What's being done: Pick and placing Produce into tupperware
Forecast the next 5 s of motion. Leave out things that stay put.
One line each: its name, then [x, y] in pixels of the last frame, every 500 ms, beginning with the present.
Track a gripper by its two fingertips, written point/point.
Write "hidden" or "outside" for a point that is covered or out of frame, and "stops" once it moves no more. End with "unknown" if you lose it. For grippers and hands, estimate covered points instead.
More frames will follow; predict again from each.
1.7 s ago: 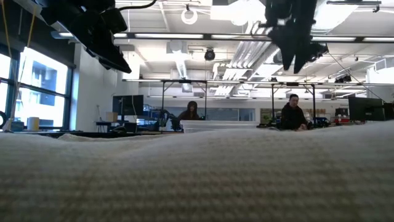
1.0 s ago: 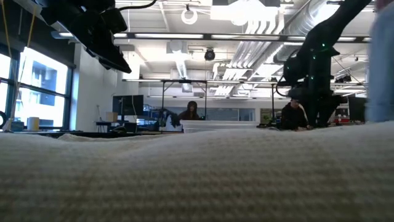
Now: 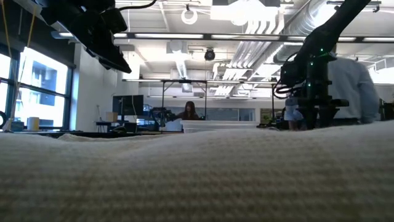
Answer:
robot's right gripper: [312, 132]/[323, 132] [312, 133]/[323, 133] [311, 135]/[323, 135] [312, 136]/[323, 135] [313, 138]/[325, 137] [307, 142]/[321, 142] [304, 141]/[318, 142] [307, 146]/[322, 147] stops

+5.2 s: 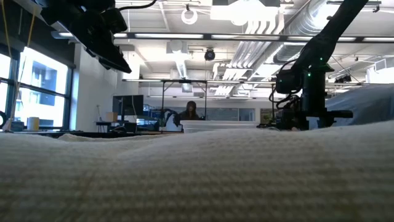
small red produce: hidden hidden hidden hidden [264, 91] [240, 78] [236, 99] hidden hidden hidden hidden
robot's right gripper: [306, 144]/[317, 145] [307, 144]/[315, 144] [307, 143]/[314, 144] [295, 133]/[301, 133] [257, 92]/[262, 93] [233, 65]/[237, 67] [238, 118]/[241, 118] [240, 138]/[242, 138] [240, 142]/[242, 142] stops

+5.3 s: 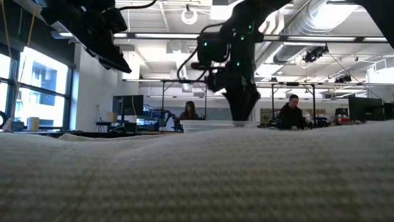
robot's left gripper: [131, 73]/[128, 68] [131, 73]/[128, 68] [131, 73]/[128, 68] [131, 73]/[128, 68] [131, 73]/[128, 68] [131, 73]/[128, 68] [134, 71]/[131, 68] [137, 70]/[135, 68] [141, 64]/[142, 57] [155, 15]/[151, 2] [159, 15]/[156, 3]
robot's right gripper: [238, 126]/[242, 127] [245, 85]/[248, 87] [226, 41]/[226, 45] [219, 41]/[219, 45] [219, 41]/[220, 45] [222, 43]/[224, 48] [222, 42]/[225, 48] [220, 24]/[221, 32] outside outside outside

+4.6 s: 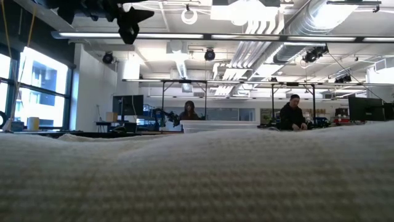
robot's left gripper: [155, 15]/[151, 2] [160, 18]/[158, 6] [161, 21]/[159, 9] [162, 18]/[161, 6] [136, 1]/outside [125, 3]/outside [103, 4]/outside [98, 23]/[97, 11] [104, 40]/[104, 29] [106, 53]/[107, 43] [105, 74]/[108, 66]
robot's right gripper: outside outside outside outside outside outside outside [313, 4]/[313, 4] [309, 13]/[309, 13] [307, 19]/[307, 19] [301, 45]/[301, 45]

